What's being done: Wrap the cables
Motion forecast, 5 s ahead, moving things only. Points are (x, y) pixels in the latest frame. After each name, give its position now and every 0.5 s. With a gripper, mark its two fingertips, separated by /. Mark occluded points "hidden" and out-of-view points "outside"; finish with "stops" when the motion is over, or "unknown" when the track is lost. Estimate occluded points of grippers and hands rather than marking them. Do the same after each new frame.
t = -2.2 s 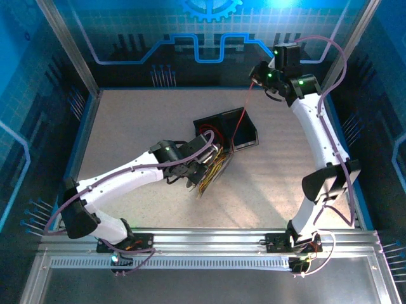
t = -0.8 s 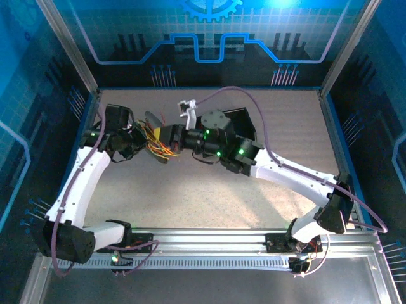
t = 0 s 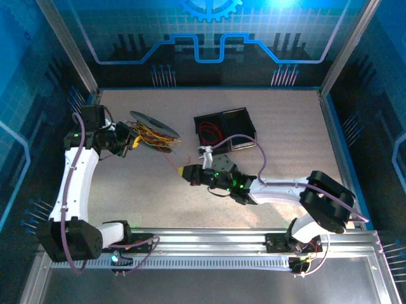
grey cable spool: (154, 132) (152, 132) (155, 129) (165, 130) (179, 131) (188, 134) (195, 137) (184, 139) (174, 133) (173, 130) (177, 130)
red cable: (164, 146) (166, 145) (167, 143) (173, 141) (183, 139) (190, 139) (196, 140) (184, 143) (175, 137) (175, 135) (178, 135)
robot's left gripper: (138, 138)/(138, 137) (136, 138)/(136, 138) (138, 136)/(139, 135) (142, 135)/(142, 135) (156, 139)/(157, 138) (170, 143)/(170, 143) (172, 144)/(173, 145) (167, 148)/(167, 148) (153, 143)/(154, 143) (157, 142)/(157, 142) (159, 143)/(160, 143)
robot's right gripper: (180, 171)/(180, 171) (190, 162)/(190, 162) (198, 160)/(198, 160) (200, 154)/(200, 154) (206, 139)/(206, 139) (210, 125)/(211, 125) (218, 126)/(218, 126) (237, 133)/(241, 135) (232, 141)/(238, 143) (212, 159)/(222, 169) (215, 152)/(220, 163)

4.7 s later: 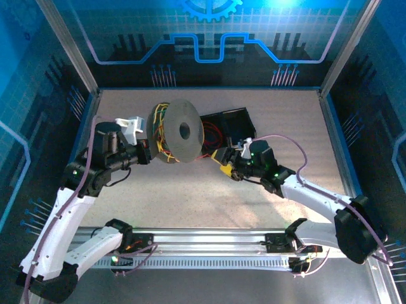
grey cable spool: (175, 131) (177, 130) (179, 130) (181, 133) (187, 140) (190, 143) (192, 146) (185, 144) (165, 136) (165, 145) (168, 147)
red cable: (177, 136) (179, 135) (179, 135) (182, 138) (189, 144) (193, 148) (196, 153) (188, 151) (163, 140) (165, 147) (168, 149)
robot's left gripper: (158, 144)/(159, 144) (160, 143)/(160, 143) (161, 144)/(161, 144) (162, 146)/(162, 146) (169, 152)/(169, 152) (173, 154)/(173, 154) (173, 155)/(174, 155) (167, 149)/(168, 149) (149, 144)/(150, 144) (154, 153)/(154, 153) (160, 151)/(161, 151)
robot's right gripper: (213, 156)/(221, 167) (210, 152)/(215, 163) (208, 151)/(210, 156) (209, 152)/(209, 152) (215, 137)/(215, 137) (217, 139)/(217, 138) (217, 143)/(219, 138) (220, 161)/(229, 151) (240, 141)/(255, 143) (214, 131)/(223, 130) (206, 142)/(213, 141)

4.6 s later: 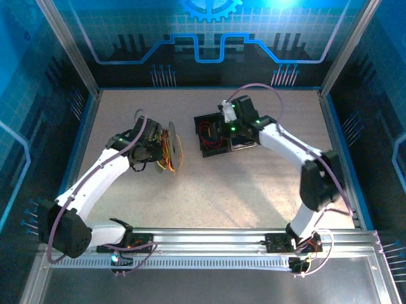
red cable: (211, 135) (211, 135) (211, 135) (211, 135) (211, 133) (212, 126) (221, 124) (224, 134) (219, 137) (215, 139) (214, 145)
robot's left gripper: (154, 153)/(155, 153) (160, 151)/(161, 151) (160, 148)/(166, 148) (159, 147)/(167, 147) (158, 146)/(167, 145) (151, 143)/(173, 140) (147, 141)/(170, 139) (170, 142)/(181, 141) (191, 141)/(199, 141) (191, 139)/(199, 141) (190, 134)/(200, 134)
robot's right gripper: (211, 132)/(218, 131) (204, 138)/(211, 137) (201, 128)/(207, 130) (199, 124)/(204, 127) (199, 124)/(199, 124) (202, 113)/(202, 113) (217, 121)/(218, 121) (232, 145)/(232, 145) (224, 135)/(223, 135) (219, 133)/(219, 133) (212, 146)/(212, 145)

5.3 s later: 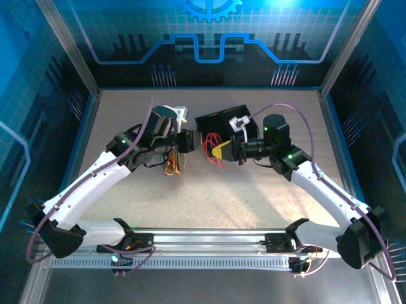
red cable: (214, 148) (216, 151) (216, 151) (215, 151) (209, 143) (210, 140) (217, 138) (224, 136) stops
robot's left gripper: (190, 138)/(199, 138) (202, 144)/(208, 145) (203, 146)/(208, 147) (206, 148)/(207, 148) (171, 131)/(171, 131) (159, 125)/(159, 125) (195, 125)/(195, 125) (196, 123)/(196, 123) stops
robot's right gripper: (214, 152)/(214, 152) (214, 154)/(214, 154) (214, 154)/(214, 154) (214, 155)/(214, 155) (244, 146)/(245, 146) (260, 150)/(261, 150) (240, 160)/(241, 159) (247, 153)/(258, 151) (261, 148)/(277, 147) (221, 159)/(231, 155) (213, 157)/(221, 154)

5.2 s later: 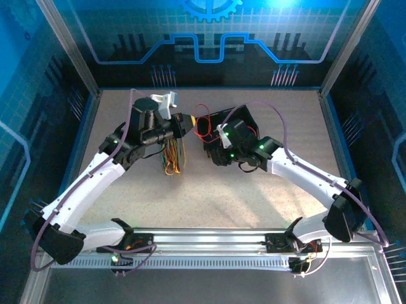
red cable: (222, 134) (221, 133) (220, 131) (226, 136) (241, 149) (241, 151) (247, 149) (249, 148) (236, 136) (232, 132) (269, 130)
robot's left gripper: (194, 120)/(194, 120) (164, 80)/(164, 80) (154, 67)/(154, 67) (199, 101)/(199, 101) (222, 115)/(222, 115) (231, 121)/(231, 121) (220, 120)/(238, 132) (216, 132)/(231, 143) (221, 128)/(221, 128) (209, 107)/(209, 107) (195, 110)/(211, 106)
robot's right gripper: (214, 156)/(222, 153) (213, 172)/(213, 172) (214, 185)/(219, 174) (223, 155)/(232, 142) (236, 119)/(240, 119) (235, 99)/(234, 103) (231, 103)/(231, 103) (232, 98)/(232, 98) (234, 109)/(234, 109) (248, 129)/(249, 128) (261, 122)/(261, 121)

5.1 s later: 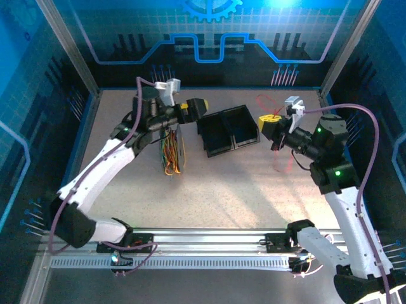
red cable: (278, 129) (238, 123) (227, 135) (225, 133) (224, 129) (226, 125) (228, 128) (226, 132) (221, 140) (214, 150) (204, 155)
robot's left gripper: (190, 106)/(207, 104) (198, 114)/(212, 119) (215, 129)/(227, 133) (220, 138)/(220, 138) (212, 126)/(212, 126) (216, 120)/(216, 120) (221, 127)/(221, 127) (221, 133)/(221, 133) (196, 130)/(211, 136) (133, 142)/(155, 135) (137, 150)/(159, 142)
robot's right gripper: (260, 119)/(261, 119) (229, 144)/(230, 143) (214, 160)/(215, 160) (216, 159)/(216, 158) (212, 168)/(216, 155) (234, 154)/(246, 146) (237, 146)/(240, 157) (227, 147)/(228, 154) (229, 153)/(229, 154) (224, 162)/(224, 162) (207, 163)/(208, 164)

